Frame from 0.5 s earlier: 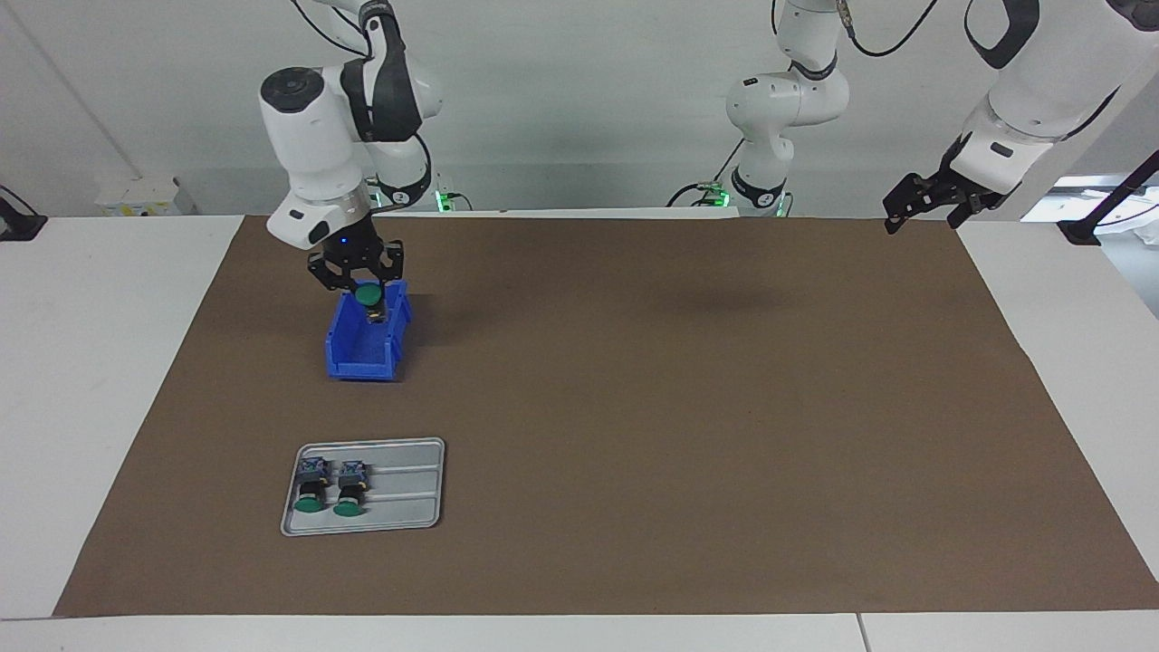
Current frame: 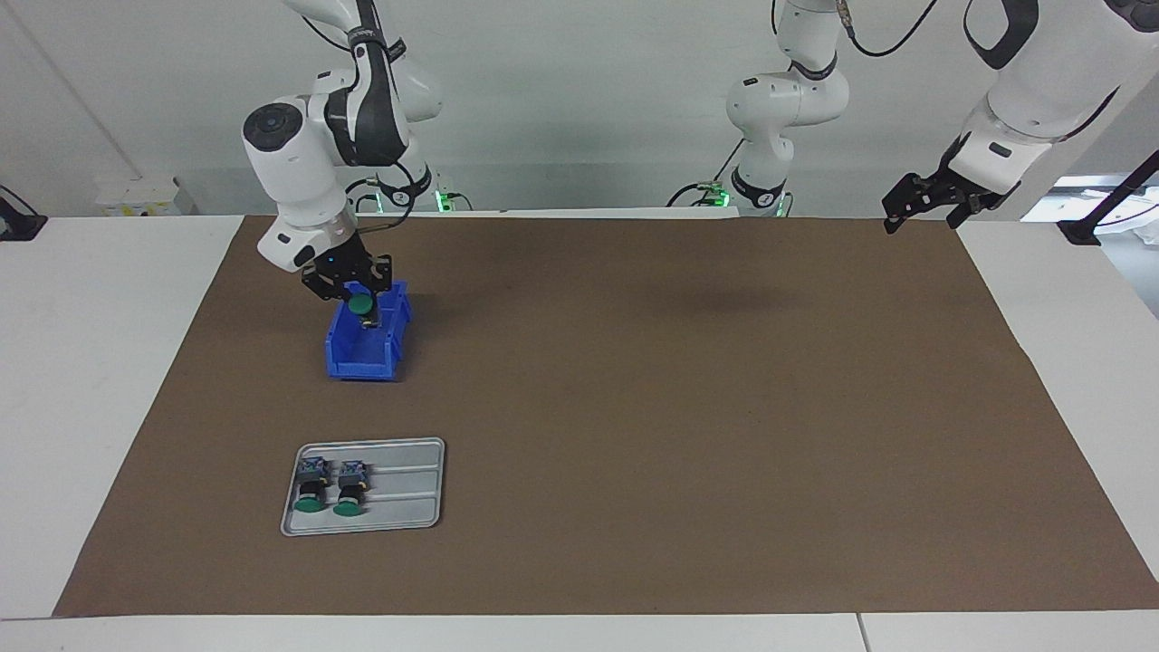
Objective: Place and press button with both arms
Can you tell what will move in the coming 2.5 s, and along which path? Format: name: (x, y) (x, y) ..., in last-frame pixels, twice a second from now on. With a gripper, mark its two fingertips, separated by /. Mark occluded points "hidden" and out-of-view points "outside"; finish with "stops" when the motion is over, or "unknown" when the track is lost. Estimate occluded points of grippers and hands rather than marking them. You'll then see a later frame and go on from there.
green push button: (364, 308) (359, 326) (364, 331) stops
robot's right gripper: (356, 307)/(376, 305) (353, 325)/(371, 323) (352, 328)/(370, 325) (342, 327)/(378, 322) (298, 288)/(356, 280) (233, 225)/(303, 219)

